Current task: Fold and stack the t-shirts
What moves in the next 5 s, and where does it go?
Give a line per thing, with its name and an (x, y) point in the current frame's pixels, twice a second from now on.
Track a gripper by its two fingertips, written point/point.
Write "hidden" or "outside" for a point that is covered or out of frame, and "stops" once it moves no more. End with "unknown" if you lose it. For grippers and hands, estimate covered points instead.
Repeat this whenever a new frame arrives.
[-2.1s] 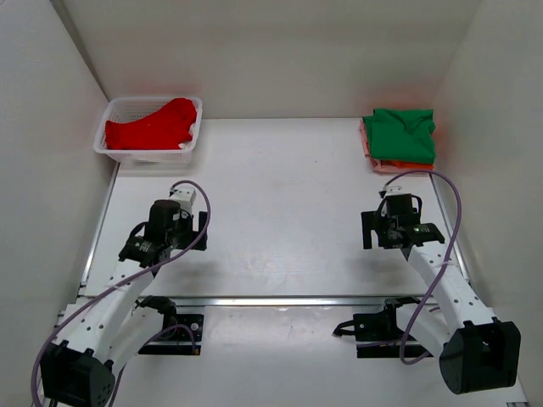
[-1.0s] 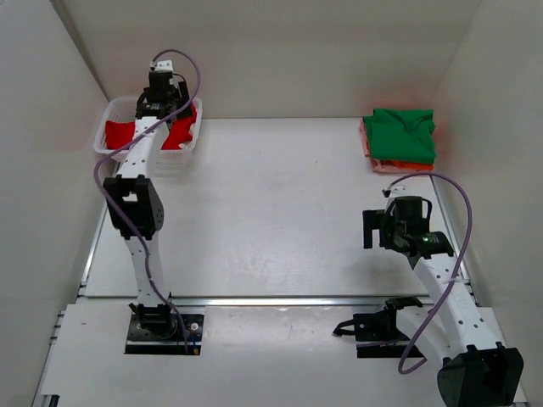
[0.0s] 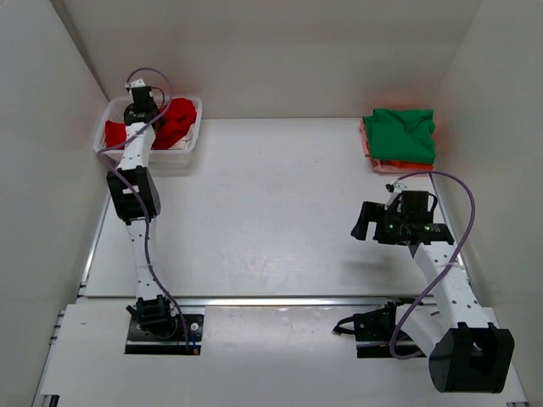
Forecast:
red t-shirt: (155, 126) (175, 114) (218, 156) (236, 195) (235, 196) (235, 197) (242, 188) (256, 176) (267, 180) (266, 221) (274, 221)
robot's left gripper: (154, 122)/(156, 121) (161, 27)/(164, 26) (208, 115)/(220, 111) (216, 176)/(235, 171) (191, 198)/(212, 194) (190, 215)/(203, 213) (187, 178)/(188, 178) (155, 133)/(157, 133) (141, 142)/(144, 141) (188, 177)/(191, 176) (179, 186)/(197, 180)
robot's right gripper: (353, 232)/(380, 235) (347, 233)/(372, 235) (332, 218)/(357, 216) (306, 217)/(330, 213) (268, 236)/(285, 233) (248, 235)/(259, 234) (305, 208)/(305, 208) (381, 176)/(381, 176) (400, 177)/(400, 177) (367, 190)/(367, 190) (373, 186)/(385, 187)

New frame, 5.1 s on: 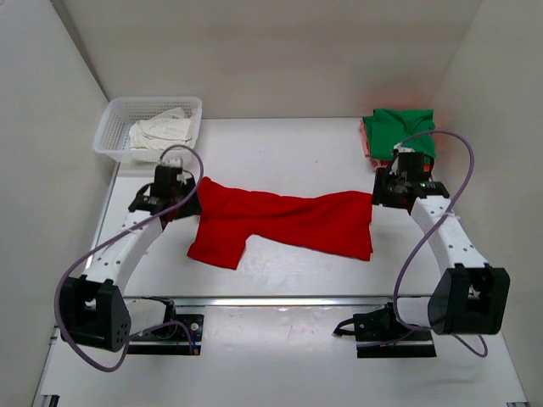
red t-shirt: (276, 221) (276, 221) (276, 221) (276, 221) (276, 221) (276, 221) (276, 221) (275, 221) (269, 208) (262, 196) (268, 192)
robot's left gripper: (181, 212)/(199, 207) (181, 242)/(197, 238) (184, 250)/(198, 248) (191, 242)/(196, 241) (187, 245)/(202, 242) (184, 251)/(203, 247) (184, 251)/(203, 247) (186, 254)/(202, 251) (194, 233)/(194, 233) (180, 131)/(180, 131) (154, 92)/(154, 92)
robot's right gripper: (375, 199)/(387, 201) (374, 225)/(386, 228) (376, 227)/(388, 230) (377, 231)/(389, 235) (364, 246)/(377, 250) (355, 258)/(367, 262) (358, 249)/(368, 253) (364, 250)/(364, 250) (364, 251)/(364, 251) (390, 171)/(390, 171) (401, 165)/(401, 165)

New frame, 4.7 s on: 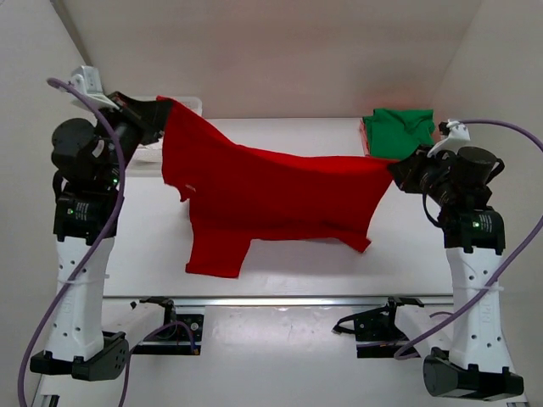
red t-shirt: (260, 192) (273, 192) (261, 201) (274, 213) (282, 154) (273, 128) (259, 159) (257, 182) (259, 186) (248, 199) (281, 215)
robot's left gripper: (167, 101)/(167, 101) (138, 92)/(138, 92) (100, 85)/(100, 85) (186, 71)/(186, 71) (207, 63)/(207, 63) (149, 44)/(149, 44) (134, 50)/(134, 50) (118, 52)/(118, 52) (40, 78)/(40, 78) (33, 51)/(33, 51) (187, 84)/(187, 84)
robot's right gripper: (391, 166)/(391, 166) (425, 150)/(425, 150) (455, 146)/(455, 146) (394, 148)/(394, 148) (385, 128)/(385, 128) (411, 115)/(411, 115) (421, 120)/(421, 120) (437, 115)/(437, 115) (479, 129)/(479, 129) (477, 113)/(477, 113) (391, 128)/(391, 128)

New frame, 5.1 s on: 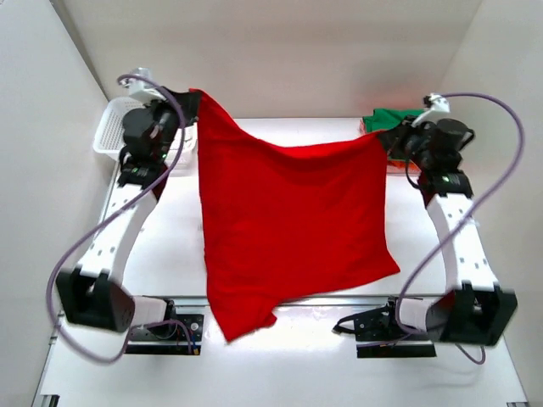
red t-shirt: (287, 217) (283, 199) (283, 194) (283, 194) (283, 194) (283, 194) (284, 194) (282, 179) (272, 149) (277, 176) (285, 201)
robot's left gripper: (197, 91)/(197, 91) (228, 95)/(228, 95) (222, 92)/(239, 85) (200, 157)/(220, 149) (215, 266)/(238, 262) (228, 286)/(251, 285) (241, 281)/(241, 281) (227, 210)/(227, 210) (192, 103)/(192, 103) (194, 189)/(194, 189) (209, 237)/(209, 237)
robot's right gripper: (379, 134)/(379, 134) (351, 124)/(351, 124) (344, 124)/(358, 128) (365, 141)/(381, 143) (379, 206)/(396, 212) (373, 215)/(390, 221) (375, 216)/(390, 222) (384, 205)/(384, 205) (395, 153)/(395, 153) (398, 167)/(398, 167) (384, 213)/(384, 213)

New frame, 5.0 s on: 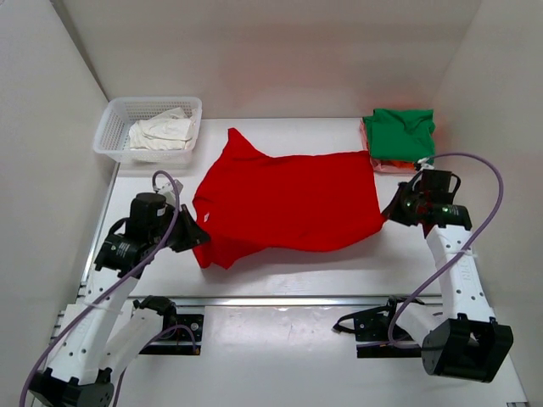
red t-shirt: (285, 201) (285, 205) (287, 209) (289, 212) (289, 213) (288, 211) (285, 206) (283, 203) stops
robot's left gripper: (209, 237)/(209, 237) (211, 236)/(211, 236) (216, 242)/(216, 242) (218, 250)/(218, 250) (220, 245)/(220, 245) (217, 224)/(217, 224) (220, 203)/(220, 203) (218, 197)/(218, 197) (216, 193)/(217, 193) (197, 182)/(214, 178) (194, 250)/(213, 245)
robot's right gripper: (384, 213)/(384, 213) (379, 236)/(379, 236) (383, 244)/(383, 244) (385, 251)/(385, 251) (391, 256)/(391, 256) (383, 257)/(383, 257) (382, 242)/(382, 242) (379, 232)/(379, 232) (378, 221)/(378, 221) (375, 213)/(390, 218) (370, 238)/(384, 244)

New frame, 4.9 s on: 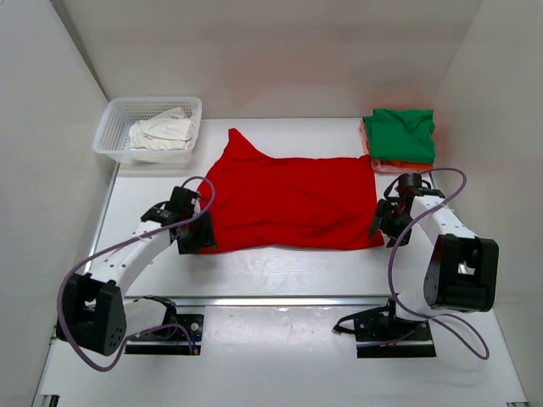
red t-shirt: (282, 202) (282, 202) (283, 205) (280, 215) stops
robot's left gripper: (197, 251)/(216, 246) (192, 244)/(211, 239) (199, 242)/(199, 241) (194, 255)/(200, 254) (202, 190)/(215, 187) (211, 152)/(223, 147) (219, 137)/(231, 132) (225, 143)/(227, 142) (227, 144)/(227, 144) (228, 145)/(228, 145) (219, 138)/(219, 138)
robot's right gripper: (370, 237)/(385, 243) (375, 241)/(375, 241) (388, 247)/(388, 247) (385, 256)/(387, 257) (381, 210)/(392, 213) (362, 169)/(371, 172) (355, 166)/(363, 168) (357, 161)/(367, 164) (358, 165)/(368, 168) (361, 167)/(361, 167) (364, 163)/(364, 163)

